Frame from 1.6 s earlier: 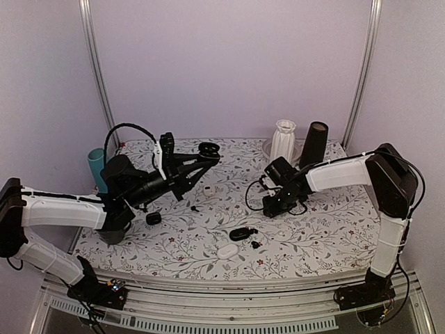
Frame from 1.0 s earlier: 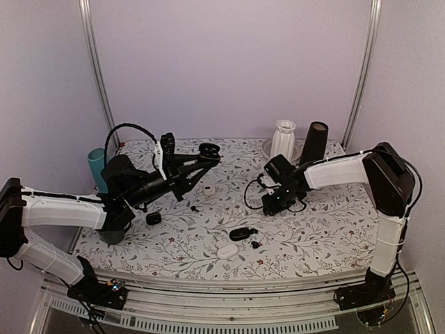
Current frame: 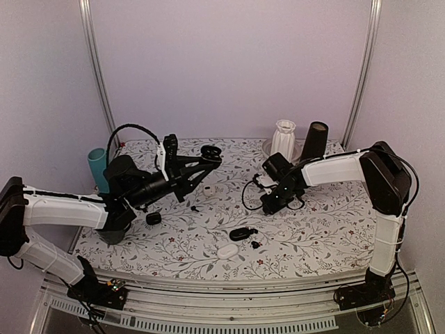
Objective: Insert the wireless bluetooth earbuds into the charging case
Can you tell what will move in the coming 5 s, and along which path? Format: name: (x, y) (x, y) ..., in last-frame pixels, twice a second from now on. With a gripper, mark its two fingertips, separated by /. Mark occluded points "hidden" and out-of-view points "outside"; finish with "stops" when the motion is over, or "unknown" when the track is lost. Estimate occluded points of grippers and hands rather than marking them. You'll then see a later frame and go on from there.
black charging case: (211, 155) (211, 153) (213, 153) (223, 153) (236, 151) (243, 153) (248, 155) stops
black earbud: hidden hidden (264, 190) (263, 162) (255, 145) hidden hidden hidden hidden hidden hidden
robot's left gripper: (208, 160)/(211, 166) (208, 160)/(211, 165) (210, 160)/(213, 164) (220, 157)/(224, 161) (235, 156)/(238, 160) (243, 159)/(246, 164) (247, 161)/(249, 166) (247, 161)/(250, 167) (246, 157)/(249, 163) (246, 158)/(248, 164) (246, 159)/(246, 166)
robot's right gripper: (265, 210)/(268, 208) (263, 211)/(266, 209) (260, 189)/(263, 188) (263, 153)/(266, 153) (253, 137)/(255, 137) (241, 135)/(243, 135) (239, 141)/(241, 141) (239, 142)/(241, 141) (240, 139)/(242, 139) (237, 137)/(238, 136) (235, 139)/(236, 138)

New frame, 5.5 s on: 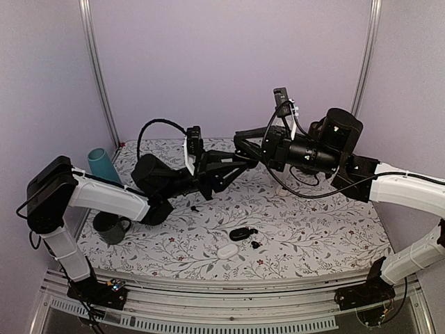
robot's right gripper: (235, 139)/(236, 138) (235, 138)/(237, 137) (236, 139)/(238, 137) (238, 139)/(240, 137) (240, 139)/(242, 137) (244, 142)/(245, 140) (245, 143)/(246, 141) (244, 141)/(245, 139) (244, 140)/(245, 138) stops

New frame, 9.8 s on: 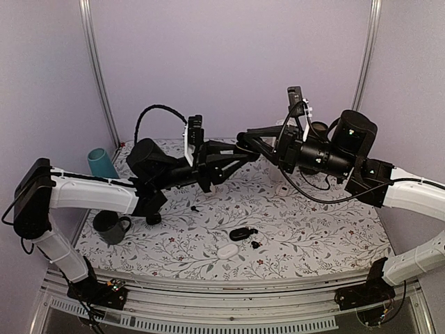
black charging case: (248, 148) (247, 148) (246, 149) (246, 150) (244, 149) (242, 147) (240, 141) (240, 139) (242, 145) (243, 148) (243, 149)
black earbud: hidden hidden hidden hidden hidden hidden (244, 141) (244, 140) (246, 145) (248, 149) (247, 150)
robot's left gripper: (246, 150)/(247, 157) (247, 151)/(247, 157) (245, 152)/(246, 159) (244, 153)/(245, 160) (243, 151)/(245, 158) (241, 150)/(243, 155) (237, 143)/(239, 149) (236, 142)/(238, 147) (240, 149)/(242, 155) stops
robot's right gripper: (247, 136)/(248, 134) (246, 138)/(248, 136) (244, 139)/(246, 138) (243, 142)/(246, 140) (242, 144)/(246, 141) (242, 147)/(247, 143) (245, 149)/(251, 144) (253, 132)/(255, 130) (241, 129)/(243, 128) (243, 127)/(247, 127) (242, 139)/(246, 139)

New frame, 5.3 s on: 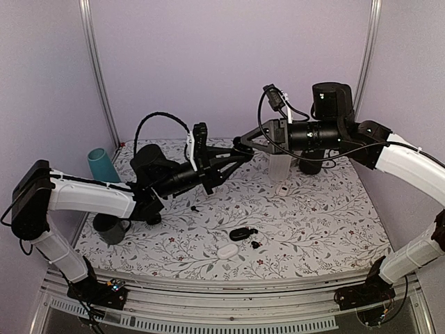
black charging case: (243, 149) (243, 149) (243, 148) (242, 146) (239, 144) (237, 143) (238, 151) (225, 157) (229, 166) stops
black earbud: (247, 150) (247, 150) (247, 149) hidden hidden hidden (243, 152) (231, 158) (234, 168) (234, 168) hidden
robot's left gripper: (240, 152)/(242, 158) (240, 153)/(243, 159) (240, 152)/(243, 158) (240, 151)/(244, 157) (237, 150)/(242, 156) (235, 146)/(239, 152) (234, 156)/(237, 162) (224, 162)/(223, 170) (228, 170)/(226, 177) (228, 168)/(226, 175) (228, 163)/(226, 170)
robot's right gripper: (241, 141)/(245, 142) (241, 143)/(244, 144) (241, 141)/(245, 142) (242, 141)/(244, 142) (239, 142)/(241, 143) (240, 149)/(243, 151) (266, 126)/(275, 129) (257, 135)/(264, 134) (245, 145)/(251, 140) (234, 156)/(241, 150) (241, 152)/(244, 145)

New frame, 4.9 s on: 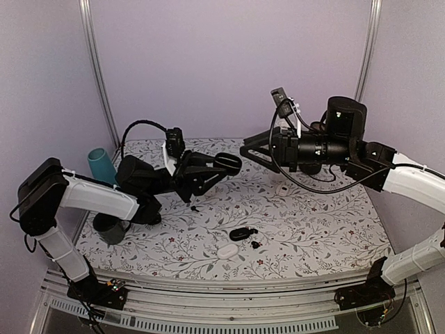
black charging case: (227, 164) (229, 159) (231, 152) (233, 149) (235, 149) (239, 150) (258, 159) (279, 169) (321, 192) (330, 205) (332, 207)
robot's left gripper: (228, 163)/(226, 170) (230, 159)/(228, 165) (231, 152)/(229, 157) (232, 151)/(231, 155) (234, 150)/(233, 155) (237, 146)/(234, 157) (226, 148)/(231, 166) (214, 144)/(232, 152) (187, 145)/(209, 146) (194, 158)/(213, 162) (201, 152)/(218, 158)
robot's right gripper: (241, 152)/(244, 144) (235, 158)/(238, 150) (233, 157)/(234, 154) (233, 157)/(235, 153) (235, 155)/(238, 151) (237, 155)/(239, 152) (249, 157)/(252, 155) (280, 170)/(284, 171) (320, 191)/(324, 194) (329, 203)/(332, 206) (330, 206)/(333, 210)

